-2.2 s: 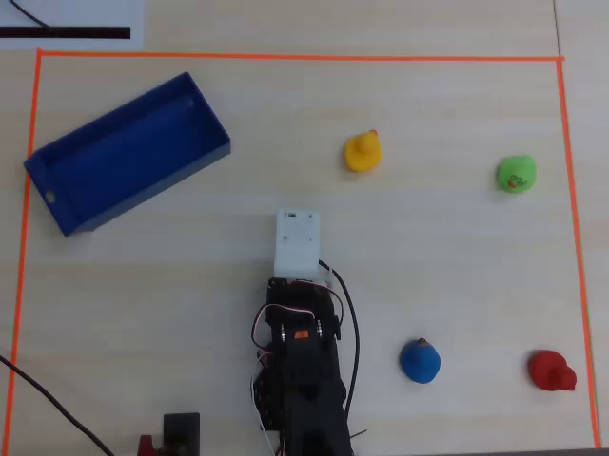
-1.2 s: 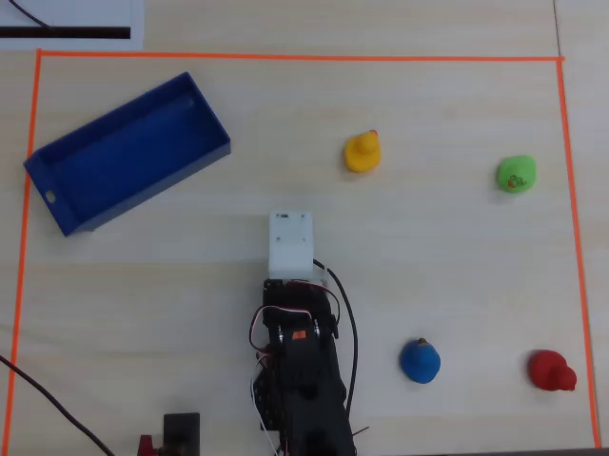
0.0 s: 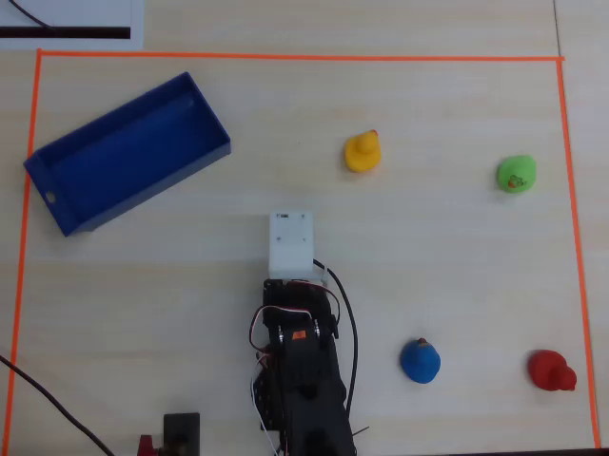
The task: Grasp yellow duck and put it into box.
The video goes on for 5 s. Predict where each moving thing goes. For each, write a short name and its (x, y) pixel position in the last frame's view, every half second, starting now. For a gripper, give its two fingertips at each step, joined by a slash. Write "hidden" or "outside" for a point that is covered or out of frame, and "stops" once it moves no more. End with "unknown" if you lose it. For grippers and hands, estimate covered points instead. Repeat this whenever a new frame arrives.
yellow rubber duck: (363, 152) (363, 152) (363, 152) (363, 152) (363, 152) hidden hidden hidden (369, 165) hidden hidden
gripper: (290, 284)/(281, 283) (299, 283)/(289, 282) (296, 278)/(296, 278) (293, 222)/(293, 222) (344, 135)/(322, 124) (365, 150)/(346, 137) (383, 131)/(364, 117) (387, 145)/(369, 130) (390, 147)/(385, 142) (374, 140)/(370, 137) (257, 199)/(252, 198)

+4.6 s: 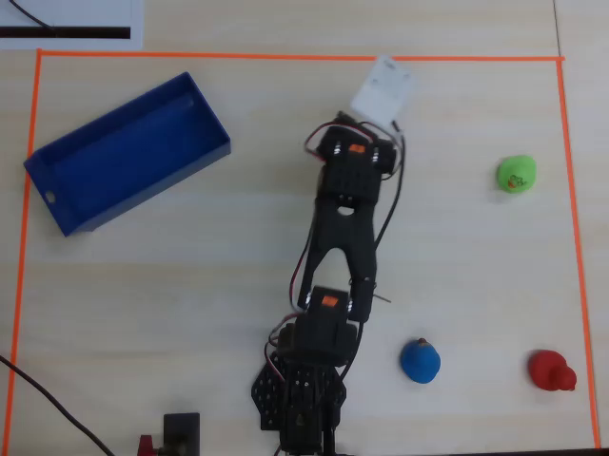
gripper: (354, 143)/(349, 140) (234, 212)/(229, 211) (133, 200)/(126, 200) (115, 139)/(109, 140) (143, 128)/(120, 129) (172, 88)/(164, 88) (278, 172)/(278, 172) (295, 272)/(295, 272) (293, 284)/(293, 284) stops

